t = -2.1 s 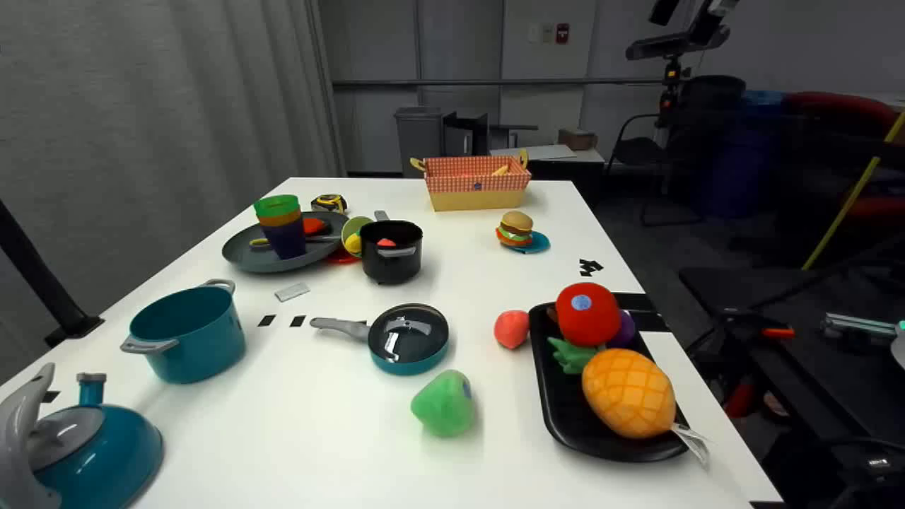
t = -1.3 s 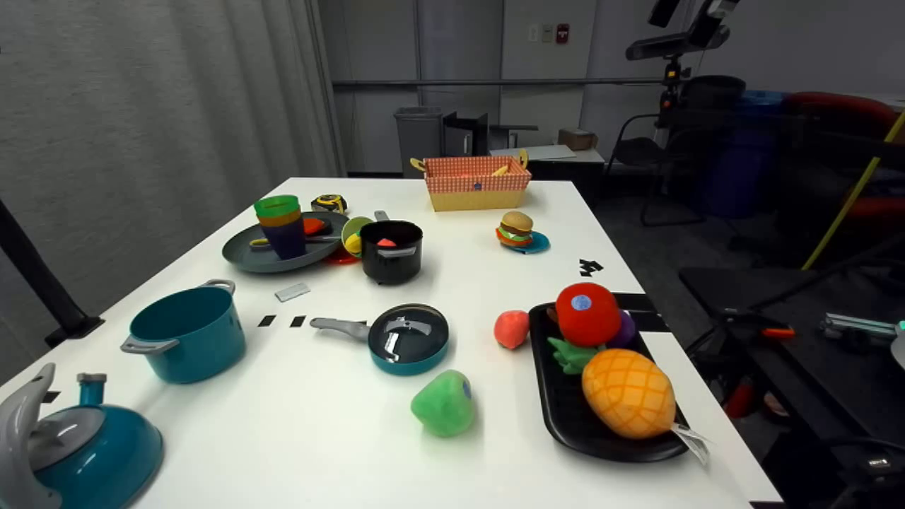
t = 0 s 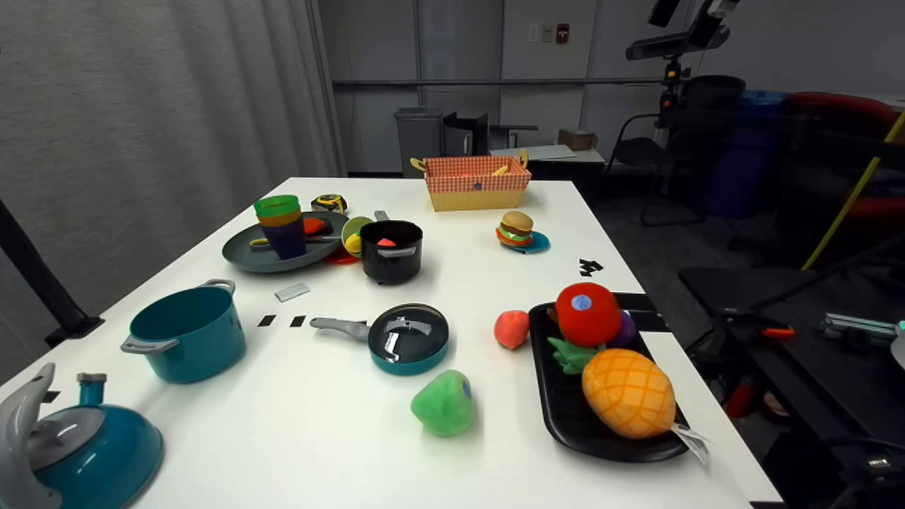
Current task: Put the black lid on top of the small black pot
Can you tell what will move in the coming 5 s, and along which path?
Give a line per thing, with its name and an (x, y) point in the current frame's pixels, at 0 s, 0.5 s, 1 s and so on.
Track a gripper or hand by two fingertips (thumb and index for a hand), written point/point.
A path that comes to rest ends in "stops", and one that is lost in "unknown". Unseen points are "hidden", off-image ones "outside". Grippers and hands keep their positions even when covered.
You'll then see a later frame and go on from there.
gripper: (657, 22)/(692, 41) (657, 22)/(692, 41) (657, 22)/(692, 41) (670, 48)/(717, 62) (619, 116)/(663, 138) (614, 116)/(658, 138) (616, 120)/(657, 142) (576, 154)/(601, 184) (540, 181)/(552, 214) (495, 218)/(501, 259) (482, 228)/(486, 270)

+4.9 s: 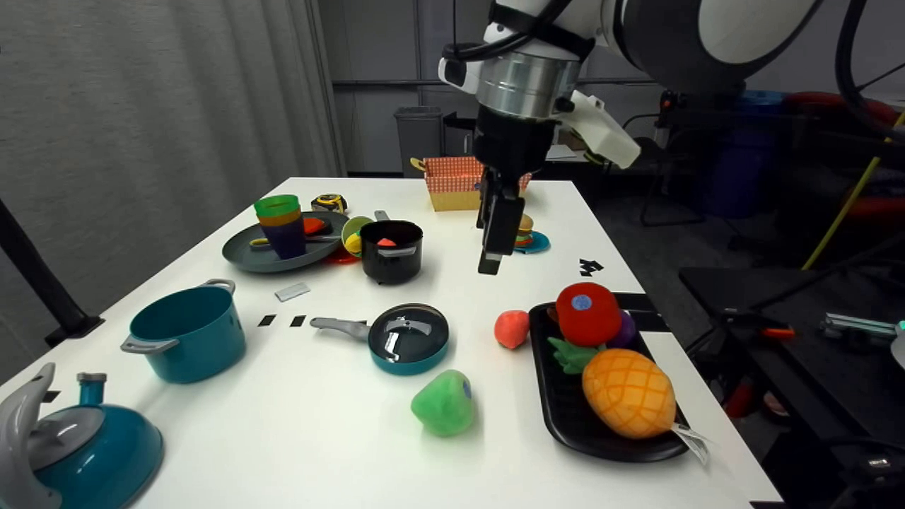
black glass lid: (409, 332) (409, 332) (409, 332) (409, 332) (409, 332) (409, 332) (408, 332) (406, 331) (405, 329) (399, 316) (389, 279)
gripper: (483, 229)/(486, 271) (483, 230)/(486, 272) (467, 240)/(467, 282) (445, 256)/(439, 299) (421, 273)/(412, 318) (408, 291)/(397, 338) (402, 301)/(391, 349) (394, 318)/(388, 341) (392, 322)/(389, 331) (384, 306)/(381, 315) (373, 264)/(369, 271)

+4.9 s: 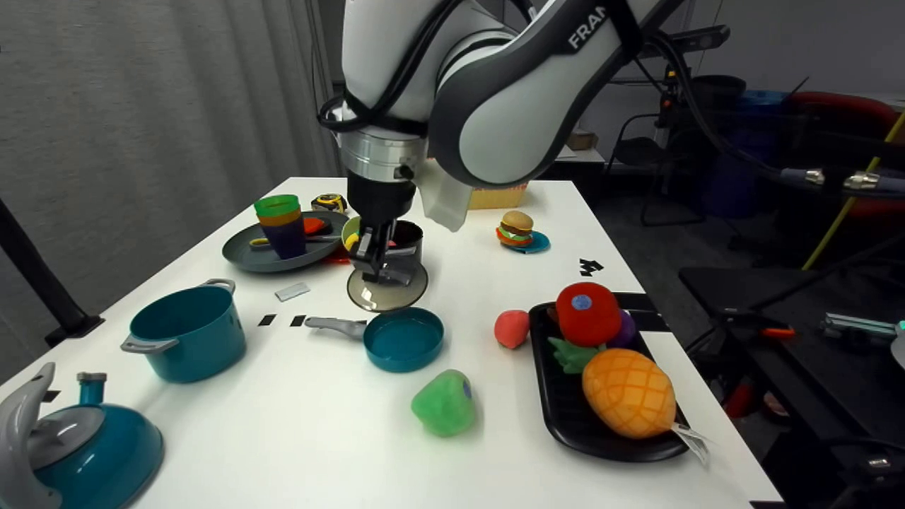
black glass lid: (387, 284) (396, 246) (414, 229) (414, 218) (400, 223) (383, 231) stops
operator's hand: outside (902, 78)/(887, 88) (886, 77)/(862, 88) (860, 81)/(830, 95) (851, 88)/(821, 101) (847, 95)/(818, 107) (850, 91)/(821, 101) (857, 81)/(826, 91) outside outside outside
gripper: (374, 270)/(370, 278) (381, 230)/(377, 236) (404, 217)/(400, 223) (407, 206)/(402, 211) (394, 205)/(388, 210) (379, 214)/(373, 218) (371, 215)/(360, 224) (376, 206)/(347, 227) (363, 191)/(328, 215) (348, 174)/(313, 200) (362, 160)/(329, 190)

